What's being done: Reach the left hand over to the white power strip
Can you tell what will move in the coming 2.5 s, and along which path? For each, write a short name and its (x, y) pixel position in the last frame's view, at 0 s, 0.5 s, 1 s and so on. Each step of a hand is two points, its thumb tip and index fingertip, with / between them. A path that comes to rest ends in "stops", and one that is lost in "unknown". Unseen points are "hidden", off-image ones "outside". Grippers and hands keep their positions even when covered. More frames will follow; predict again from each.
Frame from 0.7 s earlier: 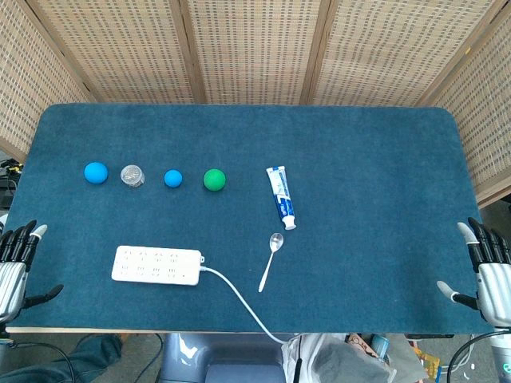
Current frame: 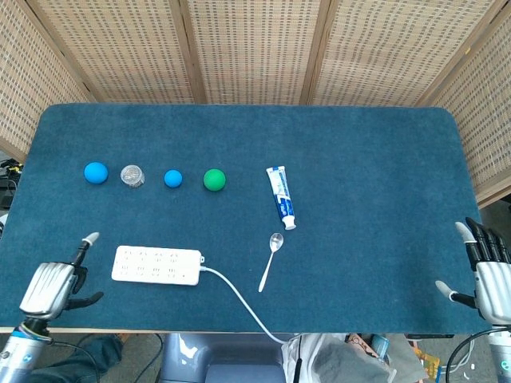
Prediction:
left robot hand: (102, 294)/(97, 234) (148, 289)/(164, 259) (163, 289)/(180, 265) (168, 288)/(185, 268) (166, 281)/(176, 255) (161, 271)/(161, 232)

